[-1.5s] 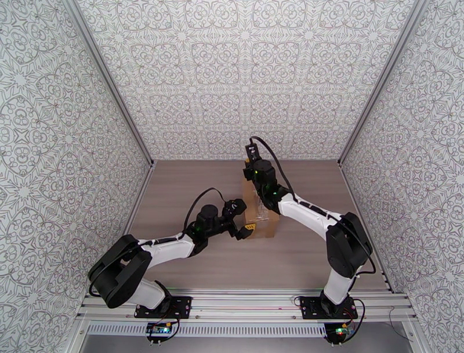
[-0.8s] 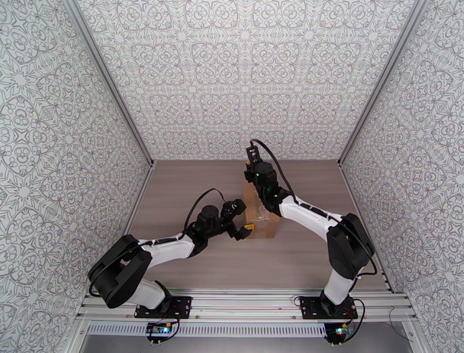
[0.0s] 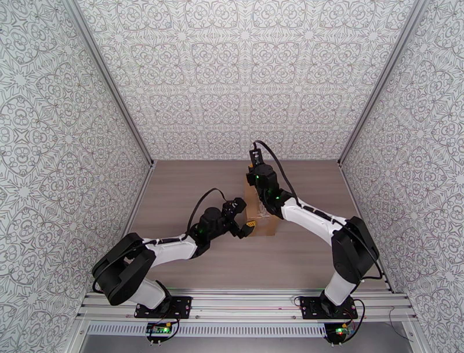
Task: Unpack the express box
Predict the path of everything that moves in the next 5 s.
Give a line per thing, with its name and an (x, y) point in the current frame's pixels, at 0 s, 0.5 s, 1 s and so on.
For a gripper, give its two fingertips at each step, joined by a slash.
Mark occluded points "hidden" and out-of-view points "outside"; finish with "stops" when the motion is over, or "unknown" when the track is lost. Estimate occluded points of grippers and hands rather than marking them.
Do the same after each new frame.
left gripper: (254, 222)/(239, 204) (255, 221)/(235, 203) (255, 219)/(232, 203) (256, 216)/(232, 201) (259, 216)/(234, 201) (261, 217)/(236, 202) (261, 219)/(239, 202) (260, 225)/(244, 200) (261, 227)/(250, 198) (264, 223)/(255, 200) (266, 220)/(258, 200)
right gripper: (250, 167)/(254, 167) (252, 170)/(256, 170) (254, 172)/(258, 172) (254, 174)/(259, 174) (257, 176)/(262, 176) stops

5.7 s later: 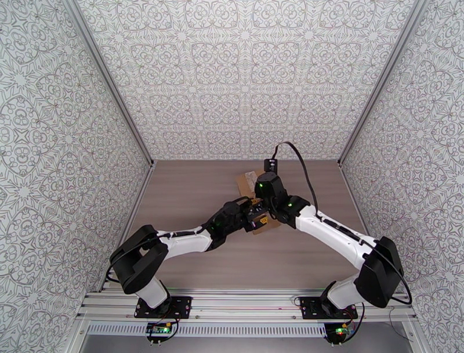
taped cardboard box: (259, 202) (261, 201) (262, 201) (265, 203) (268, 206) (269, 208) (268, 208) (268, 207) stops
left gripper: (267, 218)/(259, 200) (268, 217)/(259, 198) (268, 219)/(257, 199) (262, 222)/(250, 200) (261, 222)/(251, 205) (268, 226)/(258, 208) (270, 225)/(259, 208) (272, 223)/(261, 208) (273, 222)/(261, 207) (273, 220)/(260, 205) (273, 218)/(260, 203)
right gripper: (261, 181)/(265, 181) (263, 181)/(268, 181) (262, 179)/(266, 179) (262, 181)/(266, 181) (263, 182)/(268, 182) (270, 187)/(274, 188) (271, 188)/(275, 189) (272, 189)/(276, 189) (273, 189)/(277, 190) stops

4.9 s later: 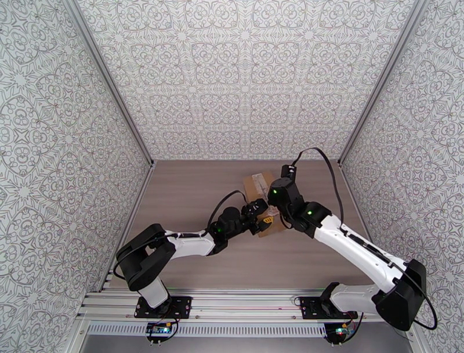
taped cardboard box: (267, 204) (268, 204) (268, 203) (269, 202) (273, 198) (277, 195) (277, 194) (276, 194) (276, 194) (272, 192) (263, 194)
red utility knife: hidden hidden hidden hidden hidden hidden hidden (305, 193) (302, 187) (293, 178) (282, 170)
left gripper: (273, 218)/(260, 203) (273, 218)/(260, 203) (274, 217)/(260, 202) (276, 216)/(261, 200) (267, 206)/(255, 194) (260, 197)/(250, 186) (259, 188)/(248, 178) (258, 179)/(246, 170) (261, 182)/(249, 174) (268, 195)/(258, 184) (272, 207)/(263, 195)
right gripper: (275, 192)/(279, 192) (276, 192)/(280, 192) (277, 192)/(281, 193) (278, 192)/(282, 193) (278, 199)/(282, 199) (280, 203)/(285, 203) (290, 195)/(294, 196) (299, 188)/(304, 189) (299, 182)/(303, 182) (290, 175)/(294, 175) (279, 168)/(283, 167)

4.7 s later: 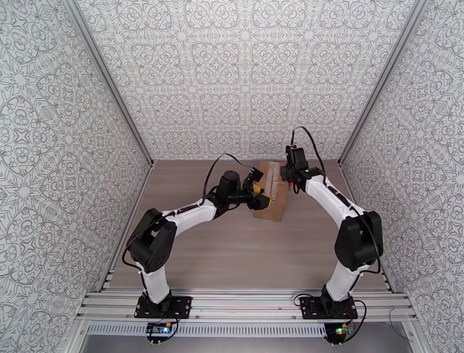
taped cardboard box: (270, 191) (258, 196) (255, 196) (255, 196) (255, 197) (252, 200) (250, 203) (248, 204) (247, 204) (249, 202) (251, 201)
red utility knife: (289, 175) (276, 167) (293, 157) (303, 177) (301, 186) (296, 185) (294, 186) (292, 190) (291, 192) stops
left gripper: (270, 200)/(261, 188) (273, 213)/(264, 200) (264, 187)/(256, 176) (251, 170)/(239, 161) (244, 177)/(234, 171) (241, 190)/(231, 185) (247, 204)/(240, 191) (259, 220)/(257, 193) (262, 223)/(262, 194) (265, 220)/(264, 194) (269, 217)/(265, 193)
right gripper: (286, 171)/(291, 171) (273, 165)/(277, 163) (292, 156)/(294, 153) (302, 177)/(304, 172) (300, 185)/(301, 180) (295, 185)/(297, 180) (293, 186)/(295, 181) (291, 190)/(293, 185) (290, 192)/(292, 187) (292, 192)/(293, 187) (294, 192)/(296, 187)

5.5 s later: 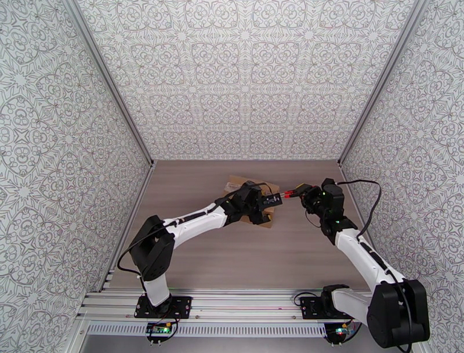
taped cardboard box: (252, 200) (257, 196) (257, 196) (257, 195) (257, 195) stops
left gripper: (271, 216)/(265, 192) (268, 211)/(262, 188) (269, 210)/(263, 188) (270, 209)/(263, 187) (270, 209)/(263, 187) (271, 209)/(264, 187) (274, 209)/(267, 188) (276, 209)/(269, 189) (279, 208)/(270, 187) (279, 207)/(270, 186) (277, 203)/(268, 184)

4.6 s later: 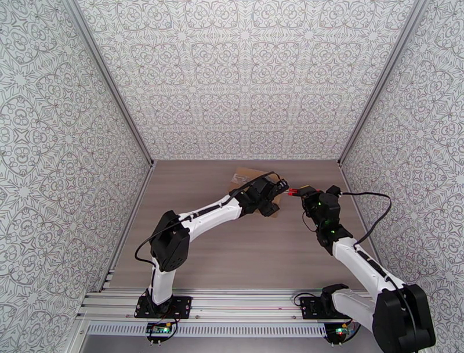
taped cardboard box: (255, 192) (256, 192) (254, 192) (255, 192) (255, 193) (254, 194) (255, 194) (256, 194) (260, 196) (258, 201) (256, 203)
red utility knife: (300, 192) (300, 191) (298, 193) (296, 199) (304, 198) (307, 200) (284, 210) (273, 201) (283, 190) (277, 177) (289, 173)
left gripper: (279, 206)/(270, 186) (277, 203)/(267, 184) (275, 202)/(266, 182) (272, 201)/(263, 182) (268, 205)/(260, 185) (263, 188)/(254, 171) (254, 157)/(242, 149) (251, 170)/(241, 163) (250, 192)/(239, 182) (253, 217)/(243, 204) (256, 224)/(248, 203)
right gripper: (299, 192)/(301, 187) (299, 191)/(301, 186) (297, 193)/(299, 189) (294, 199)/(296, 194) (302, 198)/(304, 193) (303, 200)/(306, 195) (283, 209)/(287, 206) (272, 199)/(277, 198) (280, 189)/(284, 187) (274, 176)/(279, 174) (286, 172)/(289, 169)

